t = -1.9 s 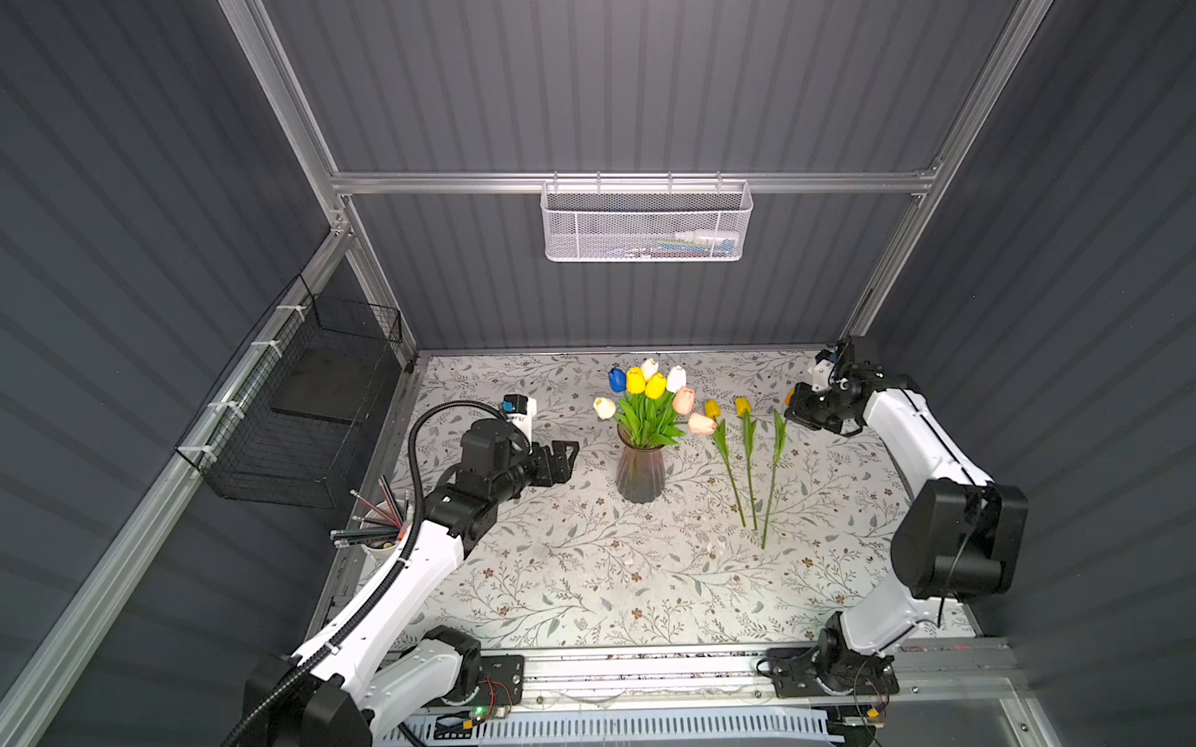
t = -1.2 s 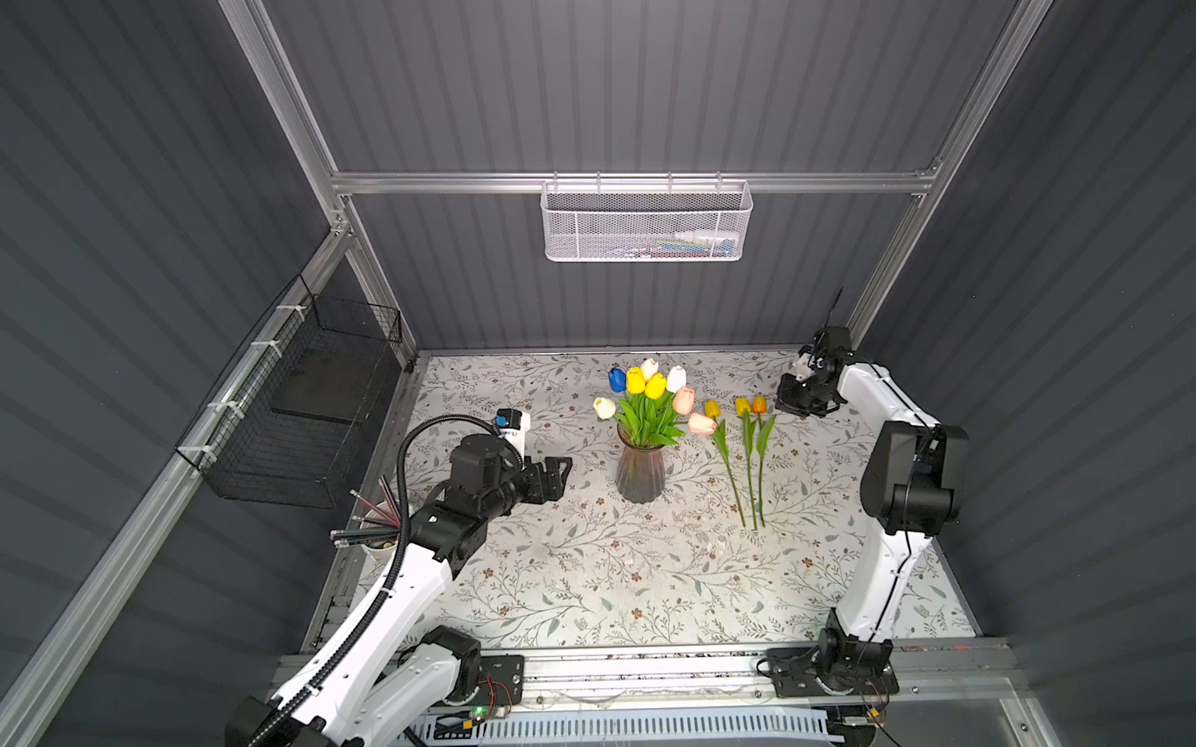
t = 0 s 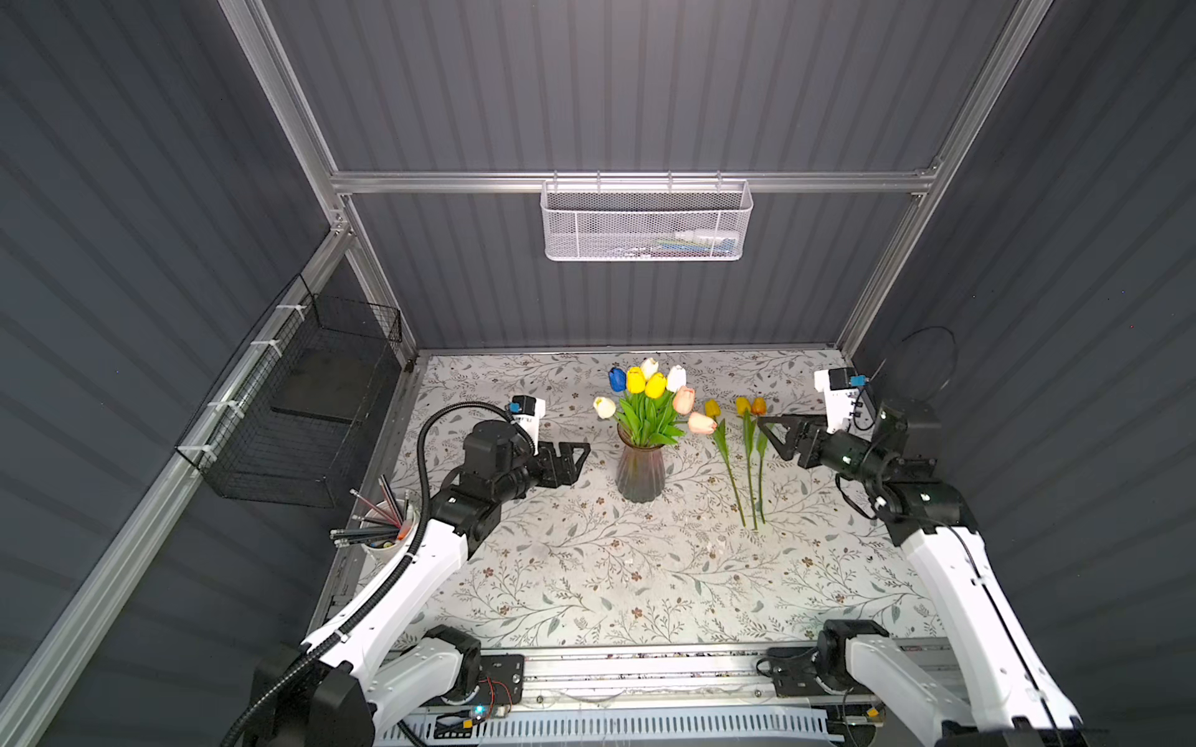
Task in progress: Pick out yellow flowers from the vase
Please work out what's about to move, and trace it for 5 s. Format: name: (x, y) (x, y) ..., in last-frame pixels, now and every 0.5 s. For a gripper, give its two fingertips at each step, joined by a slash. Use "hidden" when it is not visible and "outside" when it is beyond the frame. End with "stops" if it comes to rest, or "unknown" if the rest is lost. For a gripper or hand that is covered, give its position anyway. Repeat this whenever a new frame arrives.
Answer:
robot's left gripper: (554, 446)/(589, 448) (559, 435)/(592, 437) (563, 436)/(596, 438) (572, 428)/(603, 431) (576, 429)/(606, 431) stops
robot's right gripper: (761, 421)/(782, 418) (737, 440)/(754, 426) (716, 437)/(728, 424) (677, 422)/(686, 416) (654, 415)/(659, 413) (643, 403)/(646, 402) (647, 396)/(651, 396) stops

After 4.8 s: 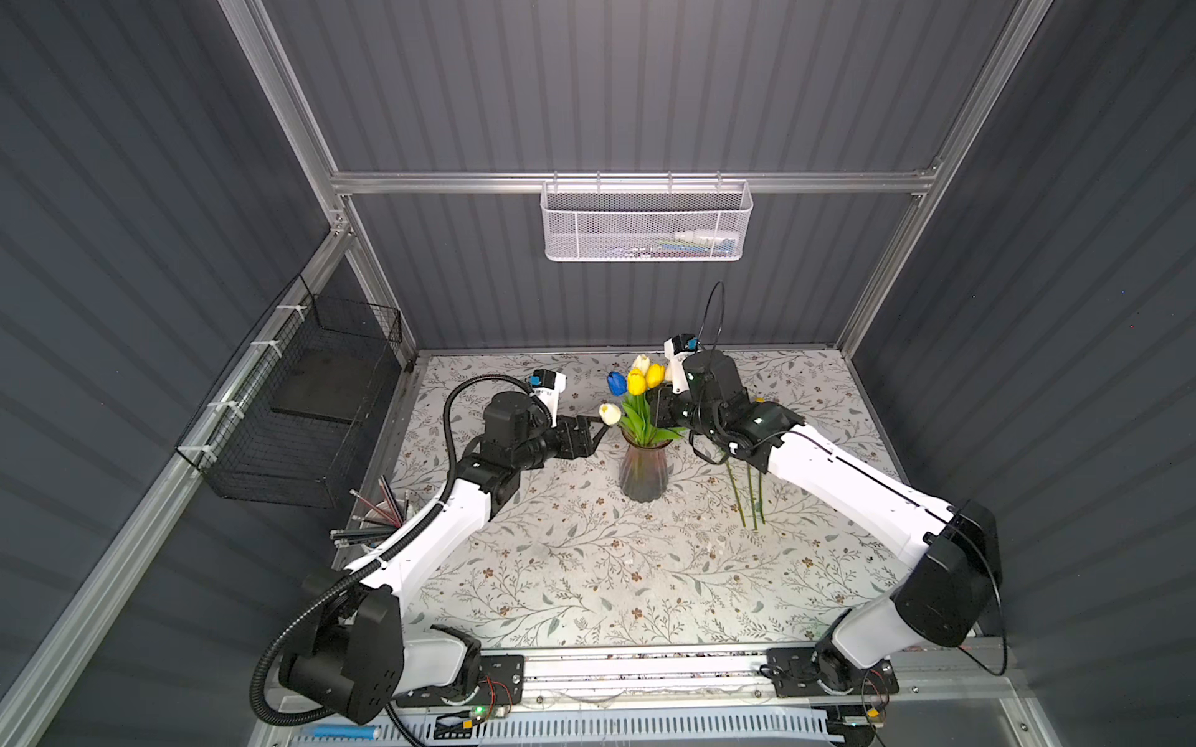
yellow tulip: (650, 415) (654, 415) (651, 421) (647, 428) (647, 429) (648, 428) (648, 428) (650, 427) (655, 424) (668, 413) (700, 406)
robot's right gripper: (646, 391)/(650, 391) (654, 389)/(657, 389) (647, 400)/(650, 400) (640, 414)/(646, 412) (639, 415)/(648, 411) (637, 414)/(646, 410) (637, 414)/(644, 410) (641, 411)/(643, 410) (651, 404)/(653, 402) (667, 389)/(669, 387) (707, 372)/(709, 371)

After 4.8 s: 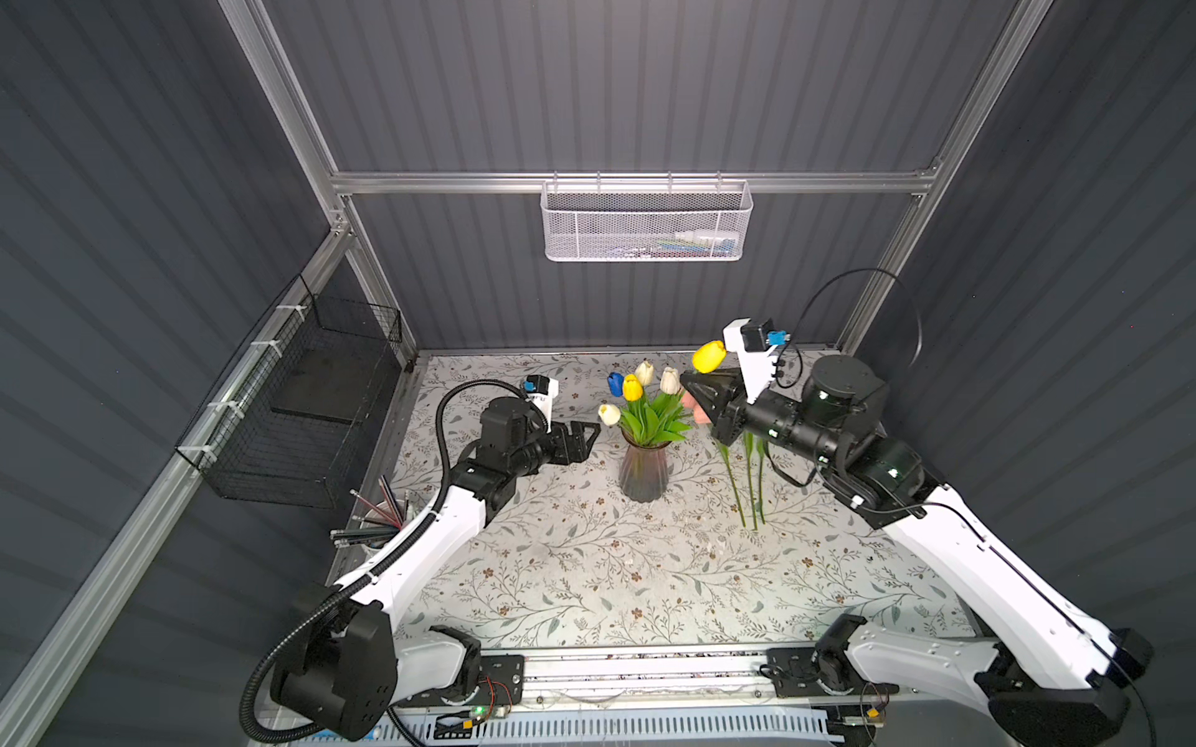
yellow tulip: (682, 405) (727, 407) (759, 437) (773, 462) (773, 495) stops
robot's left gripper: (566, 426)/(599, 428) (539, 430)/(577, 432) (523, 435)/(565, 438) (520, 435)/(562, 438) (518, 434)/(561, 437) (518, 439)/(561, 442) (531, 439)/(572, 443) stops
robot's right gripper: (684, 377)/(685, 376) (733, 379)/(734, 378) (762, 409)/(764, 408) (776, 437)/(779, 437) (789, 422)/(792, 423) (777, 425)/(788, 429) (736, 433)/(749, 424) (655, 440)/(663, 431) (635, 420)/(641, 415) (636, 404)/(641, 400) (629, 400)/(635, 396)

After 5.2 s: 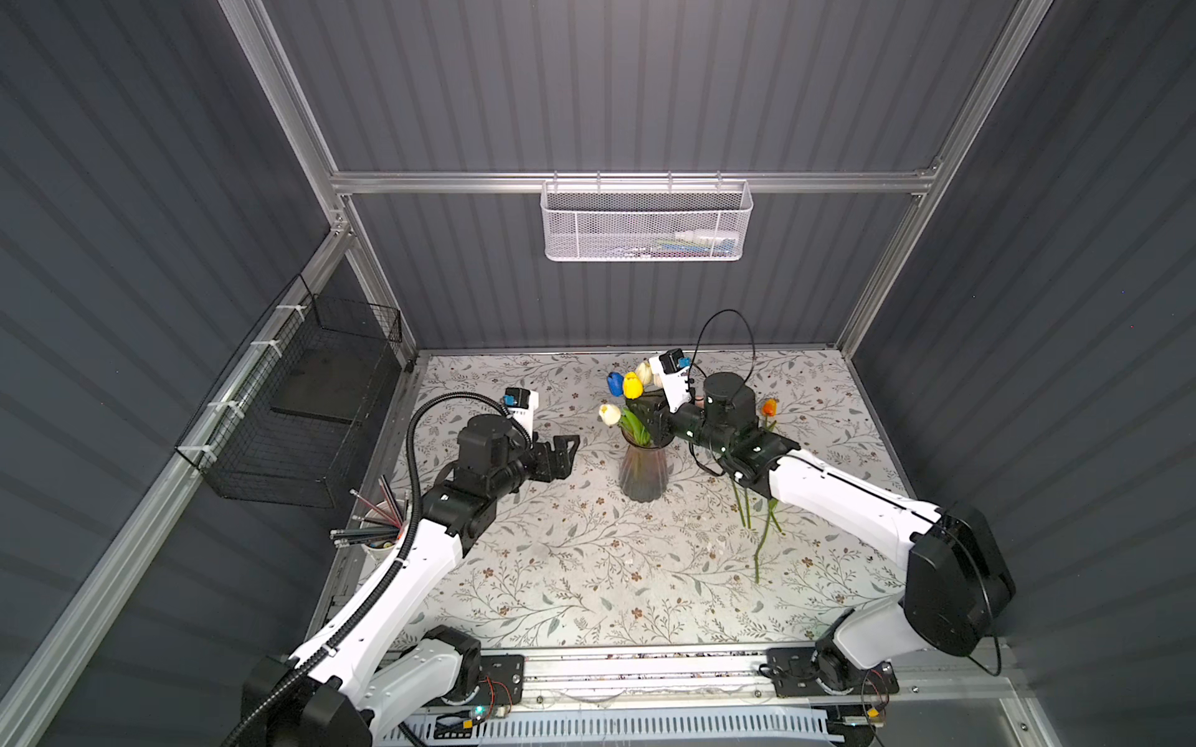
yellow tulip: (639, 424) (641, 420) (654, 409) (694, 396) (749, 411) (761, 445) (756, 465) (732, 469) (718, 474) stops
robot's left gripper: (539, 435)/(578, 440) (538, 435)/(578, 439) (538, 434)/(578, 439) (532, 432)/(573, 435) (516, 433)/(561, 436) (502, 432)/(552, 435) (502, 434)/(552, 438) (500, 441)/(550, 443) stops
robot's right gripper: (627, 399)/(633, 395) (631, 396)/(632, 395) (648, 382)/(649, 382) (696, 348)/(697, 347) (773, 364)/(774, 364) (772, 405)/(773, 405) (758, 420)/(759, 421) (716, 420)/(717, 420) (700, 430)/(701, 430) stops

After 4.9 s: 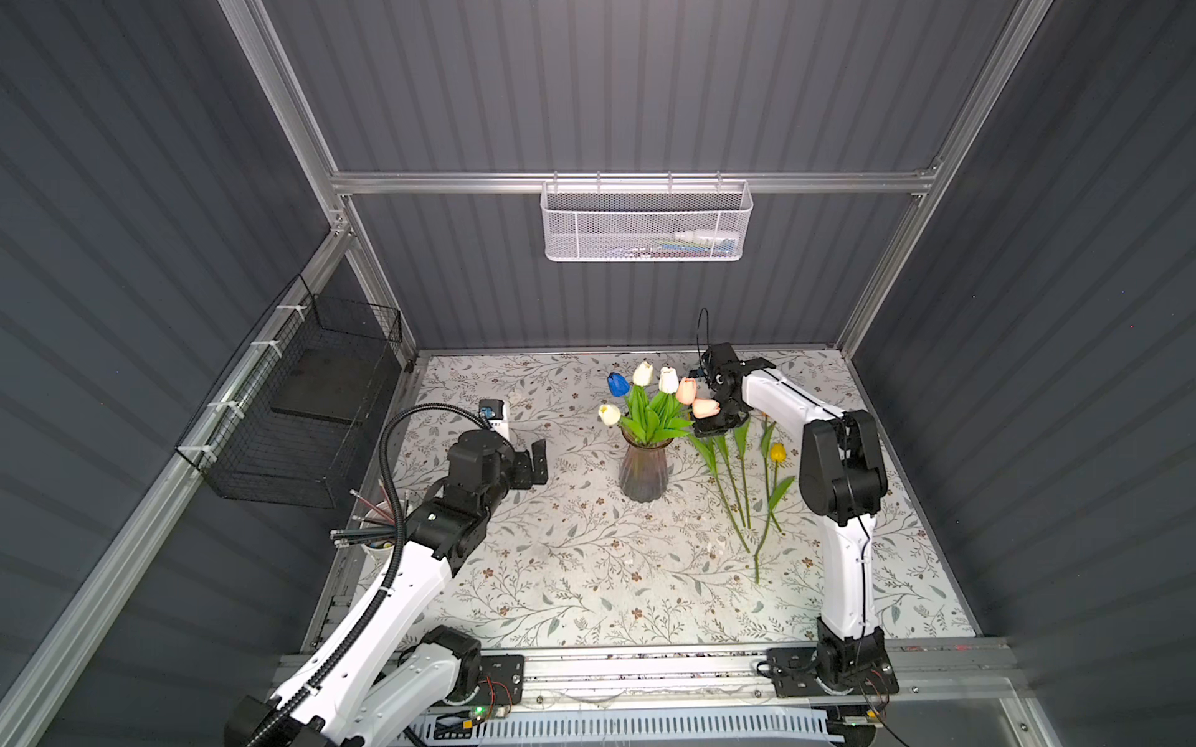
yellow tulip: (772, 502) (772, 502) (772, 502) (772, 502) (771, 502) (774, 496) (796, 466) stops
robot's left gripper: (493, 442)/(543, 443) (489, 442)/(540, 443) (487, 442)/(539, 443) (486, 444)/(537, 444) (485, 444)/(537, 444) (485, 444)/(537, 444) (486, 446)/(538, 446) (486, 447)/(537, 446) (469, 449)/(520, 446) (449, 449)/(499, 445) (455, 452)/(501, 449)
robot's right gripper: (695, 432)/(696, 431) (694, 437)/(699, 436) (727, 441)/(738, 441) (768, 458)/(779, 461) (772, 470)/(779, 473) (775, 472)/(775, 472) (795, 425)/(795, 425) (804, 433)/(804, 433) (794, 432)/(801, 433) (789, 417)/(815, 423) (782, 450)/(824, 456)

